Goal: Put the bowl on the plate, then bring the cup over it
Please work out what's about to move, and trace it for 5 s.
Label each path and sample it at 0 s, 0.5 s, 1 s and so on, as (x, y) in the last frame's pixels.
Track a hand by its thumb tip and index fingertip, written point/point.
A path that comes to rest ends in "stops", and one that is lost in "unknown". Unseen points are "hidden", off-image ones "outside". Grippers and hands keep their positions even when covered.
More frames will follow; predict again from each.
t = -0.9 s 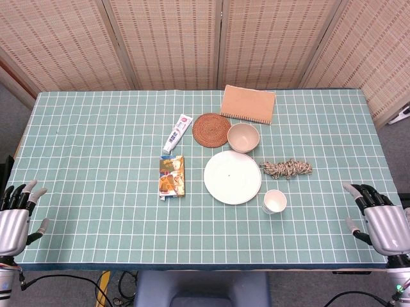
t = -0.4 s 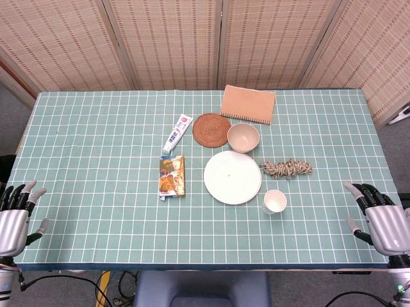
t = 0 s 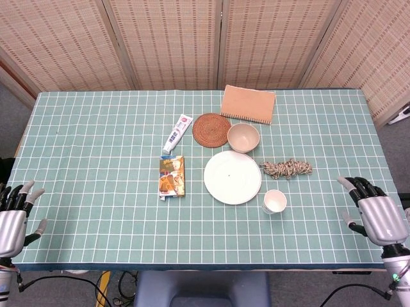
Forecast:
beige bowl: (243, 138) (243, 138) (243, 138) (243, 138) (243, 137) (243, 137) (245, 136) (244, 136) (242, 162) (237, 167) (238, 171)
left robot hand: (45, 221)/(44, 191) (41, 223)/(38, 192) (36, 224)/(33, 193) (32, 225)/(29, 194) (28, 227)/(24, 196) (25, 228)/(21, 198) (23, 228)/(19, 199) (27, 226)/(23, 197) (31, 226)/(27, 196) stops
right robot hand: (344, 212)/(338, 178) (313, 180)/(304, 150) (276, 163)/(268, 135) (258, 157)/(252, 136) (251, 154)/(245, 137) (249, 153)/(245, 137) (249, 152)/(245, 136) (250, 152)/(245, 138) (250, 178)/(243, 164) (247, 183)/(236, 167) (254, 191)/(231, 162)

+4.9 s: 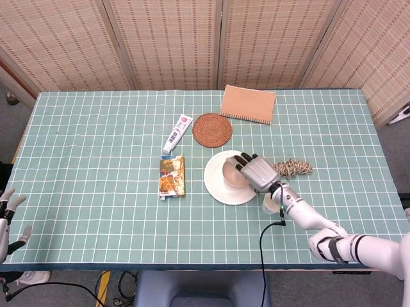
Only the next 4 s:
white paper cup: (274, 201) (274, 201) (274, 201) (274, 201) (273, 200) (269, 184) (252, 173) (239, 168) (239, 168)
left robot hand: (29, 226)/(26, 197) (37, 224)/(34, 194) stops
right robot hand: (250, 188)/(227, 160) (270, 205)/(245, 172) (282, 217)/(255, 181) (281, 216)/(255, 184) (278, 212)/(263, 187) (275, 194)/(259, 172) (257, 183)/(241, 161) (246, 177)/(227, 153) (249, 178)/(224, 148)

